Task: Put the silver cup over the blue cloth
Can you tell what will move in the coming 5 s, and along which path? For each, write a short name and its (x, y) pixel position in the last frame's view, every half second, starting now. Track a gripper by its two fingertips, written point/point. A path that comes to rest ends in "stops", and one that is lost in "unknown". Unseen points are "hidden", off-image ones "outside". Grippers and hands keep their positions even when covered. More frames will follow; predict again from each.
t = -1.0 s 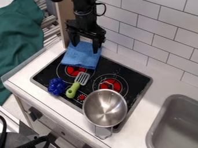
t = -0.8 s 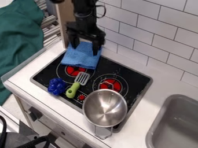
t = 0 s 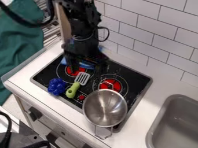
silver pot: (105, 109) (105, 109) (105, 109) (105, 109) (106, 107) (112, 93) (110, 61) (92, 43) (86, 48) (86, 51) (84, 51)
black robot gripper: (74, 71)/(99, 78) (67, 90)/(90, 99) (67, 103)/(90, 111) (76, 108)/(90, 113) (83, 107)/(88, 109) (92, 88)/(96, 90) (91, 57)/(96, 59) (76, 41)/(80, 42) (70, 45)/(74, 46) (68, 48)/(74, 49) (63, 43)/(78, 48)

